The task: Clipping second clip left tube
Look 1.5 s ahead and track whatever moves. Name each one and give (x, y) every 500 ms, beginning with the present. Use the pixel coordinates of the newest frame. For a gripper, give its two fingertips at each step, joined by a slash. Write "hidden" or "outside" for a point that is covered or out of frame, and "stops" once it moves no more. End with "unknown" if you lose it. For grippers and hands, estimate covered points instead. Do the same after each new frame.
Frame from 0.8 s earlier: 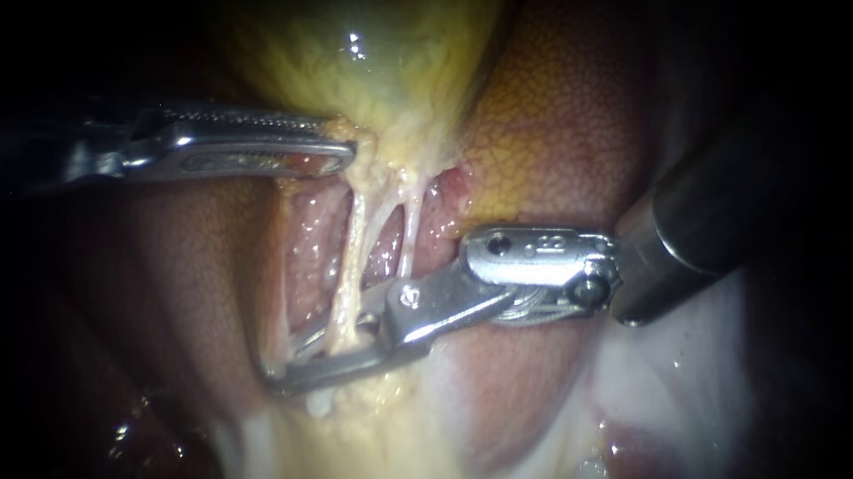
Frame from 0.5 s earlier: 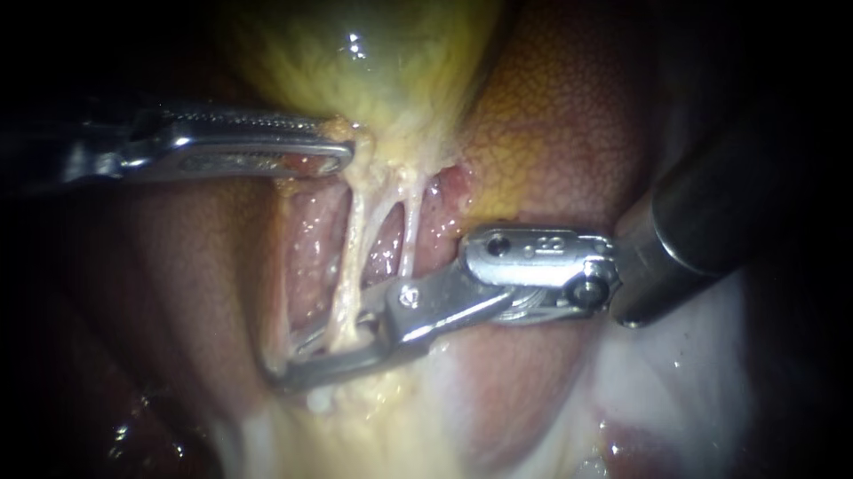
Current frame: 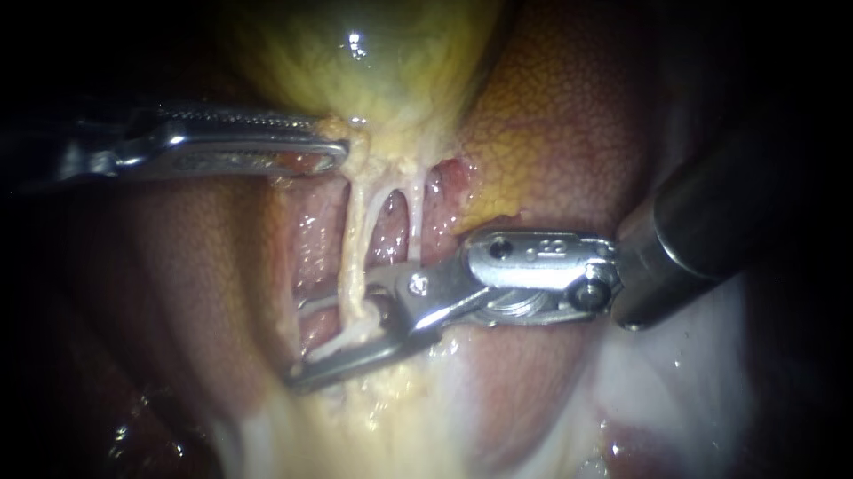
white surgical clip: (337, 325) (363, 299) (369, 327) (375, 355)
thick cream-colored duct: (353, 265) (372, 258) (373, 264) (374, 270)
right gripper: (292, 386)/(293, 309) (324, 354)/(316, 273) (338, 387)/(315, 304) (353, 419)/(315, 336)

